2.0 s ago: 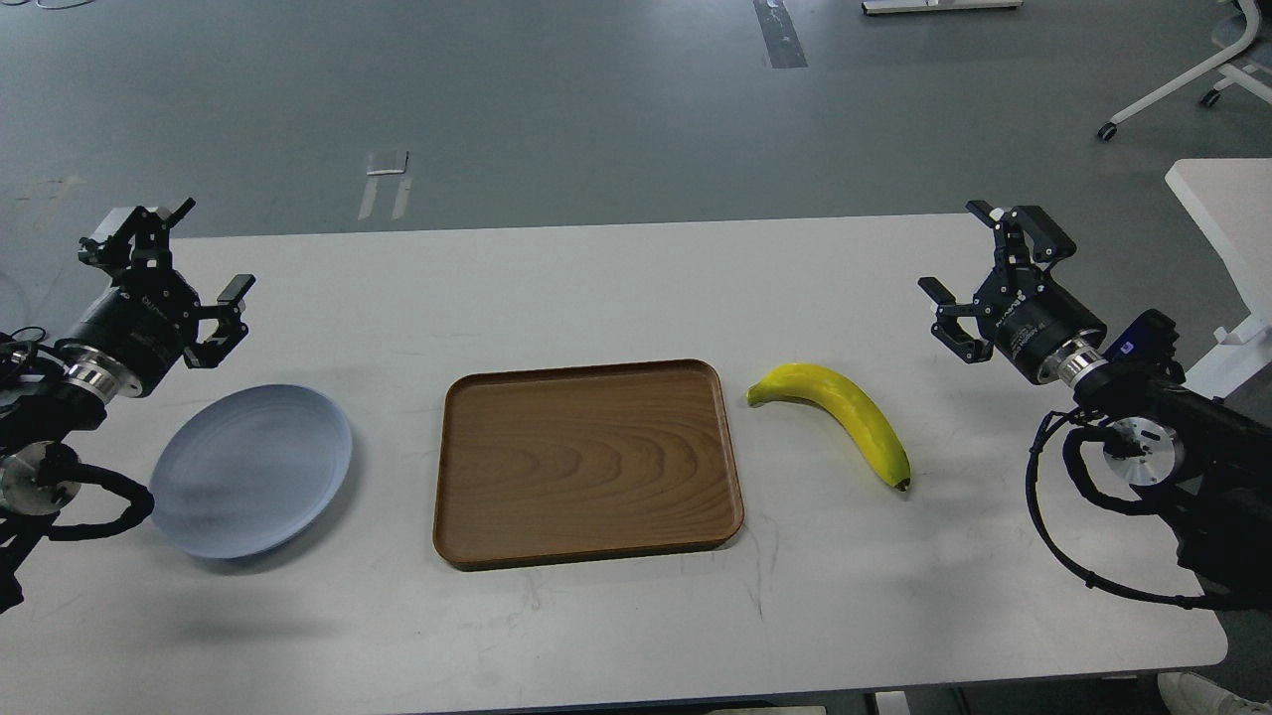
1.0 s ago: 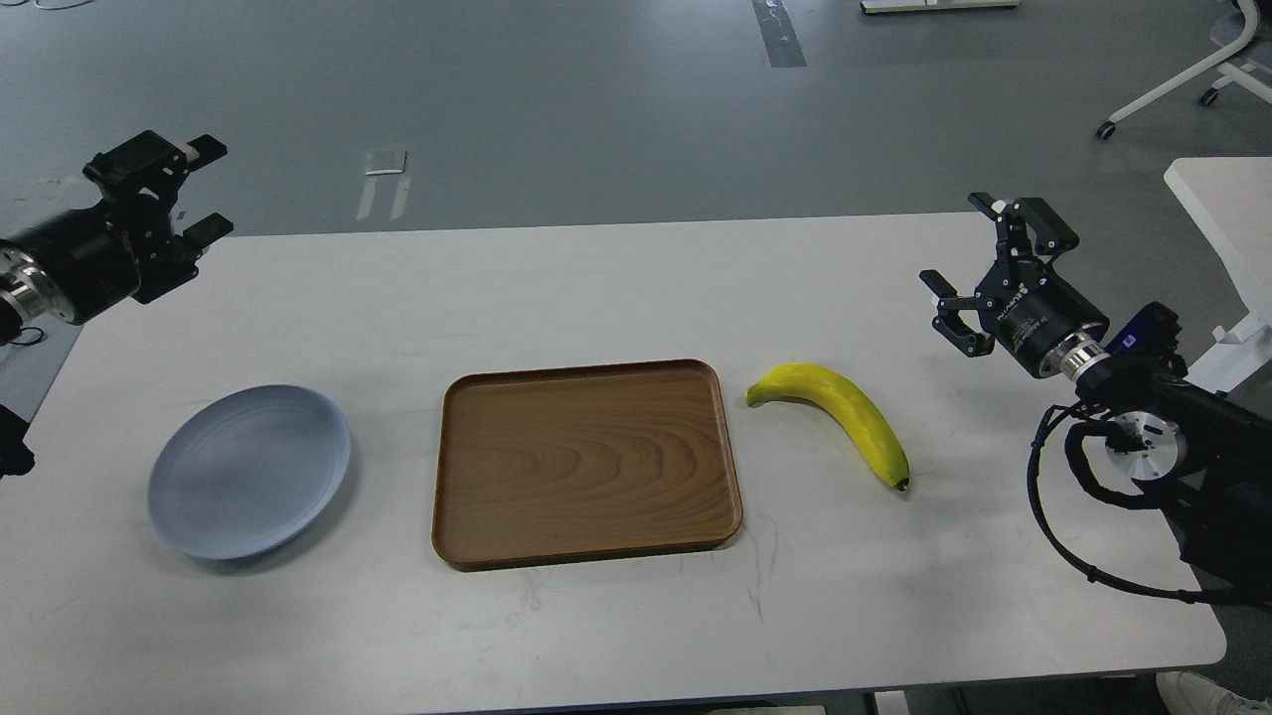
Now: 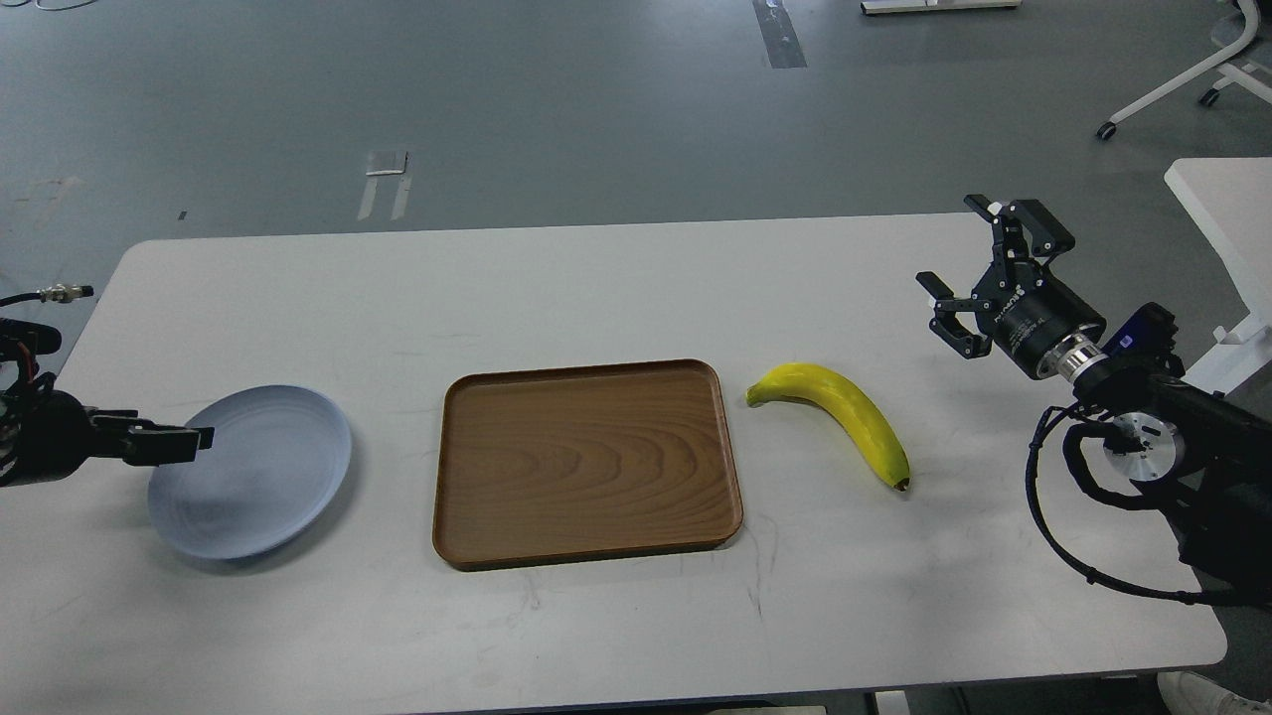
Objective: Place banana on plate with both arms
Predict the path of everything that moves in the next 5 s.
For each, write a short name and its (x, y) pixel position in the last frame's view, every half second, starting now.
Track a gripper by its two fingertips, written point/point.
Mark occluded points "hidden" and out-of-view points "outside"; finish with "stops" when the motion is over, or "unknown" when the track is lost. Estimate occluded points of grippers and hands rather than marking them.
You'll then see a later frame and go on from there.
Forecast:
light blue plate: (250, 471) (250, 471) (254, 472) (269, 470) (312, 430) (480, 369) (571, 392) (588, 436) (599, 456) stops
robot's left gripper: (201, 437)/(128, 423) (176, 474)/(110, 472) (179, 477)/(148, 477) (169, 476)/(169, 476) (196, 397)/(196, 397) (383, 287)/(383, 287) (517, 360)/(517, 360) (524, 387)/(524, 387) (553, 399)/(498, 383) (465, 158)/(451, 222) (246, 213)/(290, 284)
robot's right gripper: (976, 202)/(928, 273) (975, 203)/(927, 274) (974, 209)/(927, 280) (973, 209)/(926, 280) (978, 207)/(931, 279) (982, 205)/(934, 276) (1005, 197)/(956, 269) (1015, 202)/(967, 274) (1013, 203)/(965, 275) (1013, 202)/(964, 274) (948, 227)/(924, 299)

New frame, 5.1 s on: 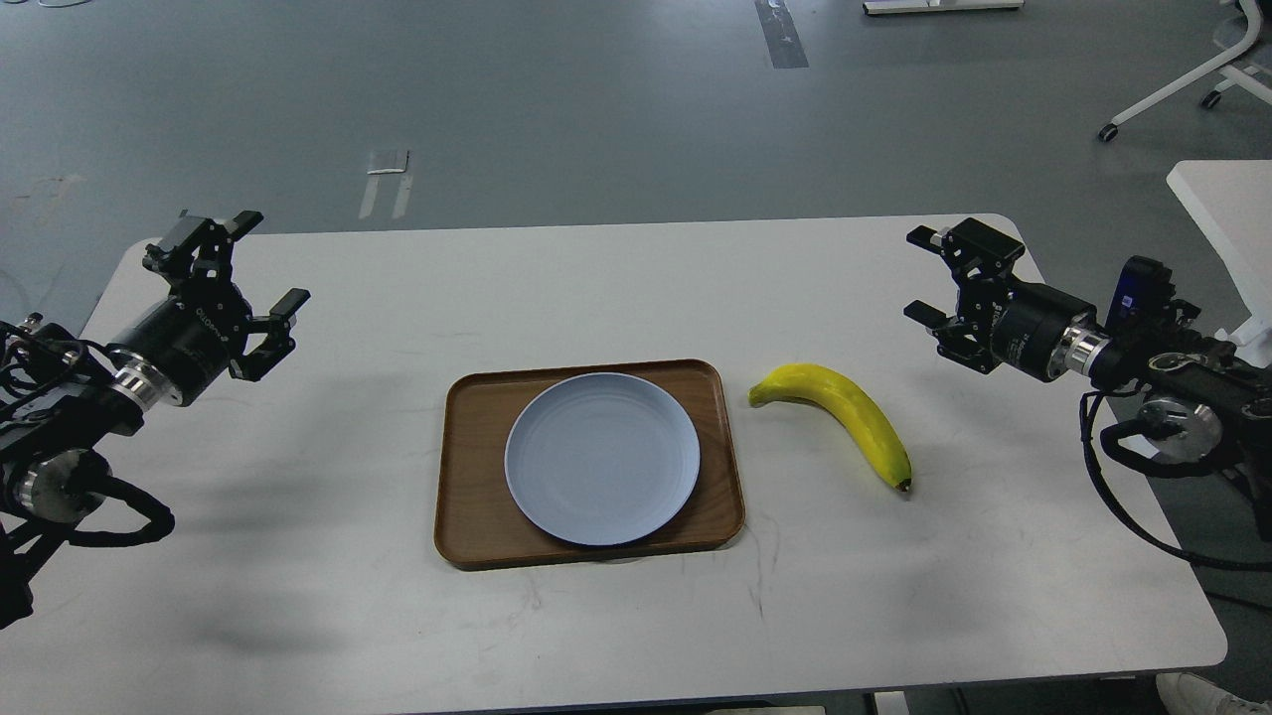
yellow banana: (839, 413) (839, 413) (839, 413) (835, 415) (793, 381) (720, 337) (650, 395) (630, 408) (623, 417) (610, 439) (610, 439)
robot's left gripper: (242, 217)/(288, 288) (242, 211)/(288, 282) (244, 207)/(290, 278) (244, 207)/(290, 278) (223, 204)/(270, 276) (216, 199)/(264, 272) stops
robot's right gripper: (922, 235)/(913, 306) (816, 279)/(869, 298) (836, 413)/(894, 392) (841, 428)/(860, 420) (852, 412)/(852, 412) (721, 349)/(721, 349) (635, 431)/(636, 430) (646, 420)/(653, 415) (629, 430)/(643, 423) (615, 439)/(665, 420) (582, 309)/(641, 316)

